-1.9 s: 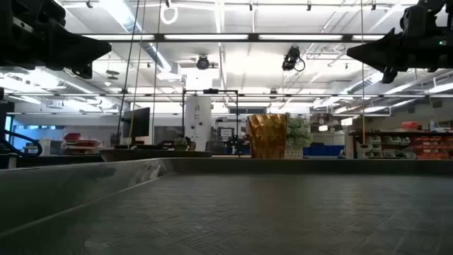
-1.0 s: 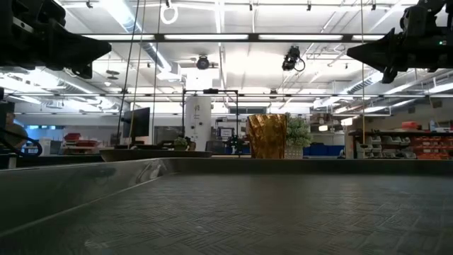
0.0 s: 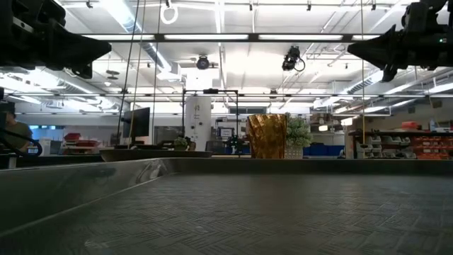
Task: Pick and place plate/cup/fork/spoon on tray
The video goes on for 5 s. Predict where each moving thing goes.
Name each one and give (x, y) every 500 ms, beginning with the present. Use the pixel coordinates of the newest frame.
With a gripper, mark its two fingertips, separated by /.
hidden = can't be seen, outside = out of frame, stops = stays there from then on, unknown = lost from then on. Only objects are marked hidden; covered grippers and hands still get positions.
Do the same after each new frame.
robot's left gripper: (111, 48)/(109, 47) (110, 26)/(108, 23) (108, 14)/(106, 11) (113, 21)/(113, 19) (112, 27)/(112, 25) (112, 26)/(112, 25) (106, 10)/(106, 8) (100, 4)/(101, 2) outside (109, 15)/(110, 14) (114, 40)/(115, 39)
robot's right gripper: (348, 49)/(348, 49) (356, 26)/(356, 27) (355, 29)/(355, 30) (335, 17)/(335, 17) (294, 49)/(295, 49) (277, 58)/(277, 58) (269, 80)/(270, 81) (270, 84)/(275, 87) (271, 85)/(275, 89) (271, 108)/(276, 111) (265, 107)/(267, 110)

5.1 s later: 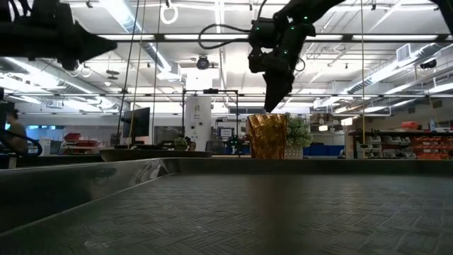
robot's right gripper: (264, 109)/(266, 111) (257, 110)/(256, 111) (254, 113)/(253, 115) (258, 120)/(257, 121) (258, 120)/(256, 121) (258, 120)/(258, 121) (257, 120)/(256, 120) (256, 121)/(254, 121) (259, 127)/(257, 127) (260, 127)/(259, 127) (262, 122)/(262, 122)

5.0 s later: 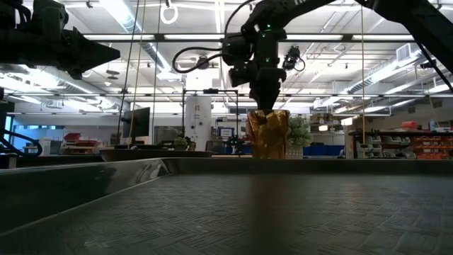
gold foil-wrapped cup: (268, 135) (275, 123) (303, 108) (367, 105) (422, 116) (446, 131) (446, 131) (444, 131) stops
robot's right gripper: (262, 122)/(262, 122) (268, 109)/(268, 109) (297, 95)/(297, 95) (365, 89)/(365, 89) (423, 98)/(423, 98) (447, 113)/(447, 113) (448, 113)/(448, 114) (443, 115)/(443, 115) (444, 114)/(444, 114) (441, 114)/(443, 115) (428, 94)/(431, 98)

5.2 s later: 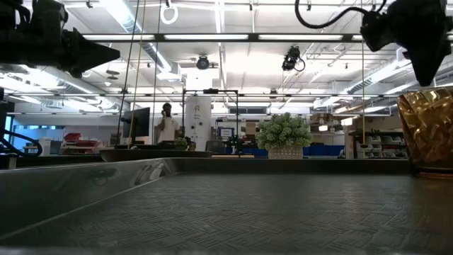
robot's left gripper: (120, 55)/(120, 54) (120, 57)/(120, 55) (120, 59)/(120, 58) (120, 61)/(120, 59) (118, 71)/(119, 69) (121, 90)/(123, 88) (120, 129)/(122, 128) (119, 136)/(121, 135) (122, 138)/(123, 137) (125, 140)/(125, 140) (134, 127)/(134, 127)
robot's right gripper: (423, 82)/(426, 86) (384, 73)/(387, 77) (317, 98)/(319, 101) (251, 110)/(253, 112) (214, 116)/(217, 119) (206, 118)/(209, 120) (201, 117)/(204, 118) (199, 132)/(204, 133) (207, 134)/(212, 136) (206, 139)/(211, 142) (207, 141)/(213, 143)

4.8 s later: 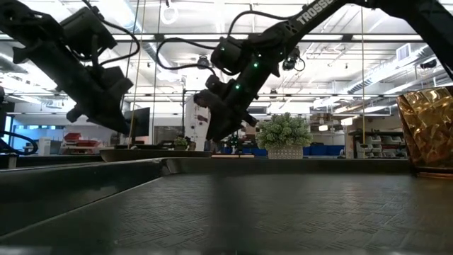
dark round plate: (156, 156) (156, 156) (156, 156) (156, 156) (156, 156) (158, 156) (159, 155) (159, 154) (170, 135) (181, 117) (201, 110)
robot's left gripper: (129, 132)/(129, 132) (138, 123)/(139, 122) (134, 120)/(135, 120) (117, 140)/(122, 139) (109, 157)/(117, 156) (114, 158)/(118, 158) (118, 156)/(119, 156) (126, 149)/(127, 149) (137, 136)/(138, 135) (155, 128)/(155, 128) (169, 120)/(170, 120)
robot's right gripper: (207, 139)/(213, 140) (205, 135)/(211, 138) (207, 141)/(212, 144) (209, 138)/(213, 139) (210, 125)/(213, 126) (210, 125)/(214, 126) (210, 125)/(213, 126) (211, 126)/(214, 127) (222, 108)/(225, 110) (244, 89)/(246, 92) (266, 80)/(268, 83)

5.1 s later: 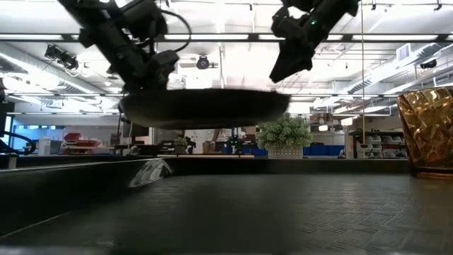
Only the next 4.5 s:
dark round plate: (205, 108) (278, 106) (370, 113) (422, 119) (446, 116) (452, 143) (452, 158) (452, 164) stops
robot's left gripper: (175, 121)/(175, 120) (219, 121)/(219, 121) (271, 129)/(271, 129) (304, 134)/(305, 133) (310, 137)/(311, 137) (317, 147)/(319, 147) (321, 145)/(330, 141) (246, 118)/(249, 120) (235, 122)/(233, 124) (196, 126)/(195, 127)
robot's right gripper: (270, 78)/(273, 81) (288, 54)/(290, 58) (299, 48)/(300, 52) (303, 41)/(303, 45) (304, 37)/(305, 42) (304, 36)/(304, 40) (303, 35)/(304, 39) (284, 33)/(285, 38) (272, 45)/(274, 50) (255, 52)/(257, 57)

